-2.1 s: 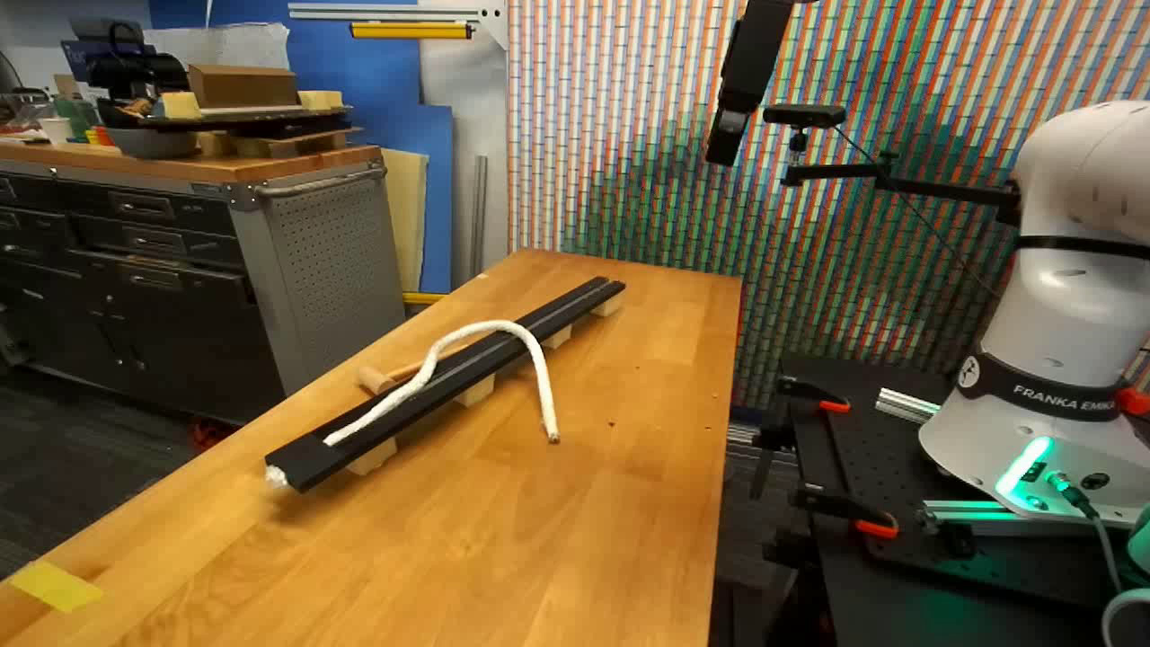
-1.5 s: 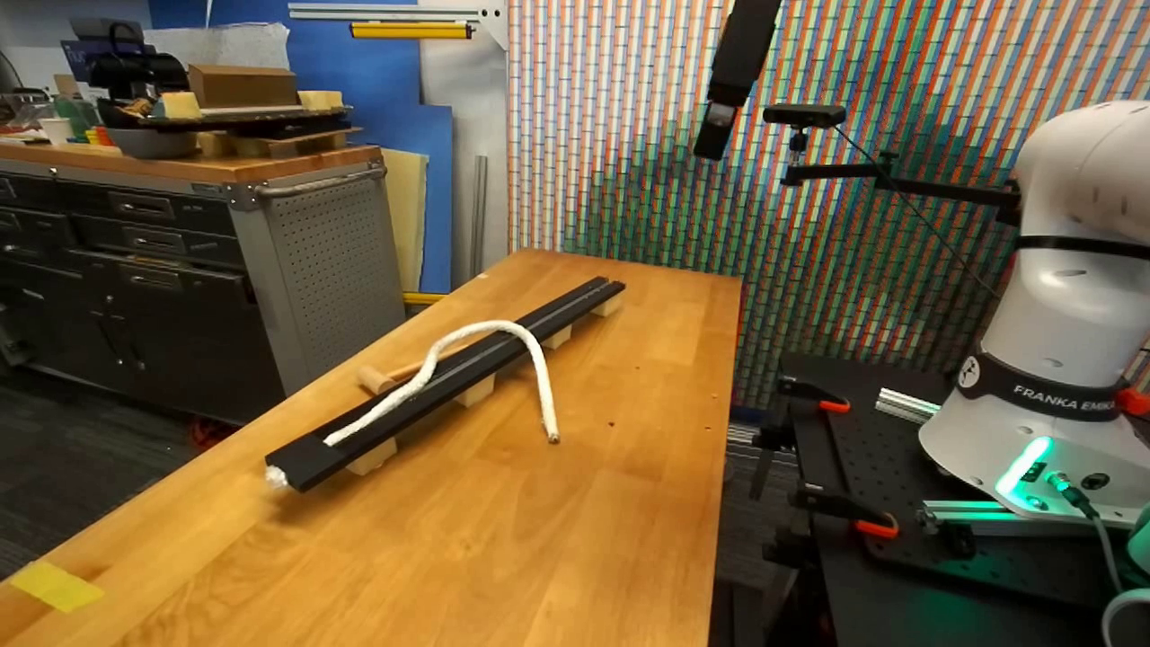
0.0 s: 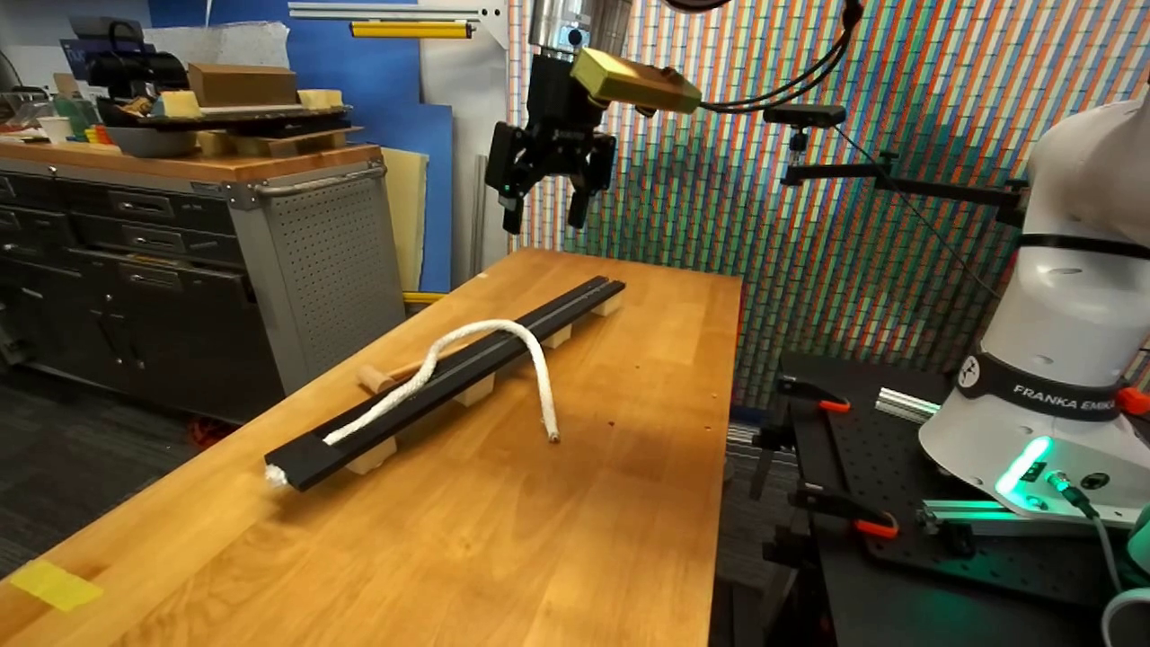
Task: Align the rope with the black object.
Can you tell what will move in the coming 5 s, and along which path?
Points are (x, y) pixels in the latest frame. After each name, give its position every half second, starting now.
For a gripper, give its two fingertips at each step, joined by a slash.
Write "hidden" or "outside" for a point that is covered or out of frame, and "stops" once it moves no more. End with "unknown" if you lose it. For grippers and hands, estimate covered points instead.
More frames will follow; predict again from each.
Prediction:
gripper: (572, 226)/(515, 232) (572, 228)/(514, 234) (590, 286)/(532, 295) (596, 339)/(535, 348) (582, 353)/(523, 363) (586, 379)/(532, 395) (585, 399)/(532, 417) (569, 411)/(546, 419) (561, 414)/(555, 416) (570, 385)/(565, 387) (578, 337)/(573, 340)

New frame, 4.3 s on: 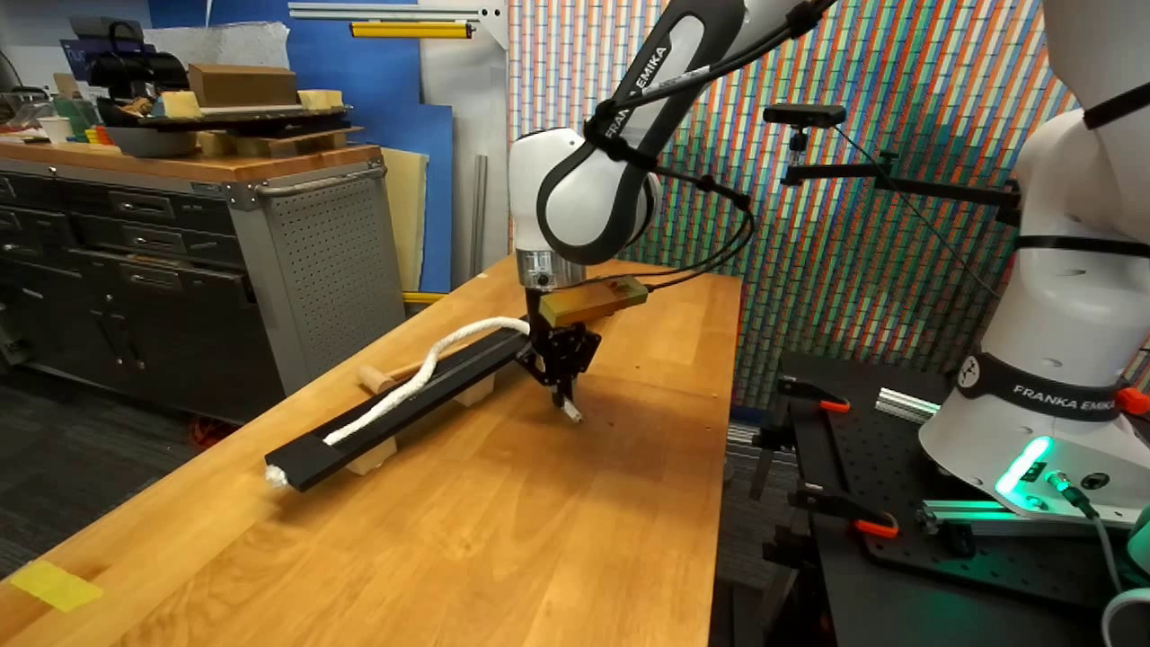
gripper: (566, 403)/(560, 405) (571, 361)/(566, 364) (592, 315)/(588, 318) (595, 280)/(591, 283) (599, 239)/(595, 242) (629, 235)/(626, 238) (638, 249)/(637, 253) (622, 229)/(622, 233) (620, 224)/(620, 228) (618, 221)/(619, 225) (608, 236)/(611, 240)

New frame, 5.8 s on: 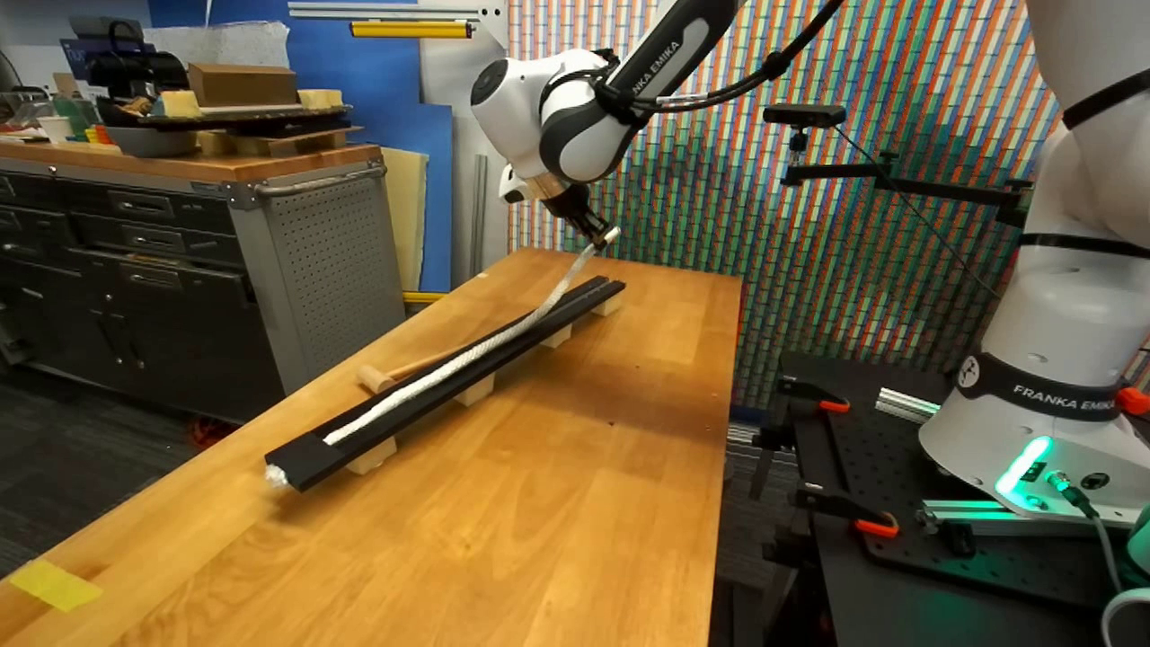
gripper: (597, 244)/(601, 246) (607, 259)/(610, 261) (597, 256)/(600, 258) (584, 250)/(587, 252) (583, 250)/(586, 253) (584, 264)/(587, 266) (587, 271)/(590, 273) stops

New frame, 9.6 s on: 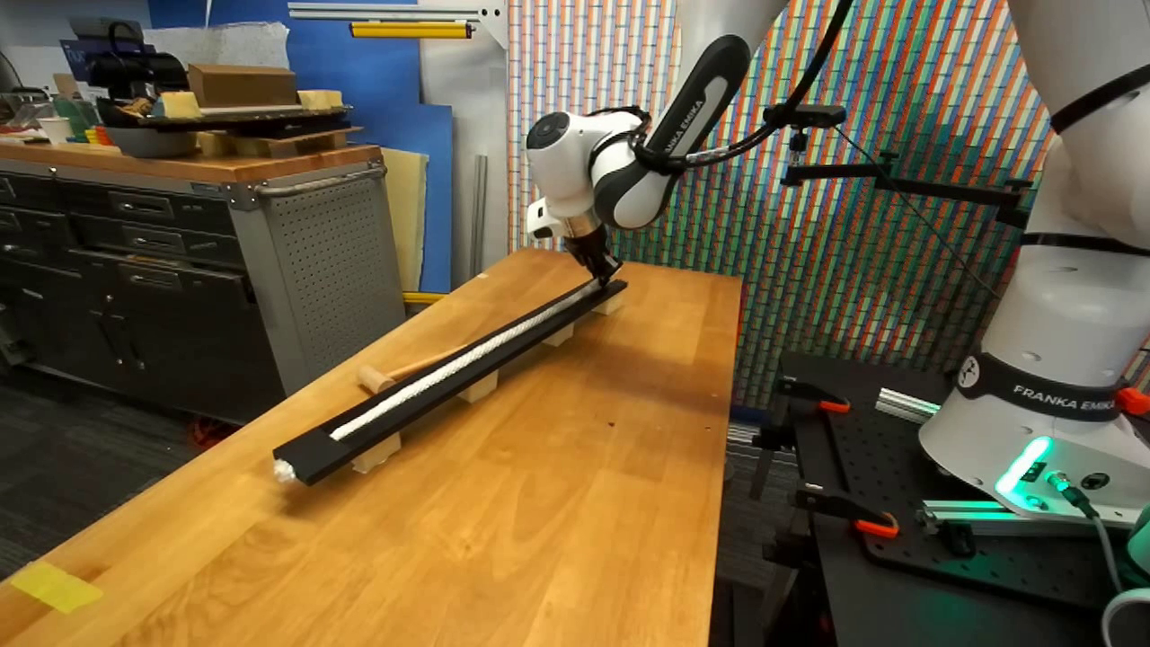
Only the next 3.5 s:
gripper: (599, 280)/(602, 282) (598, 280)/(602, 282) (598, 280)/(602, 282) (591, 276)/(609, 286) (582, 273)/(613, 292) (580, 277)/(602, 300) (587, 285)/(595, 309) (588, 287)/(596, 311)

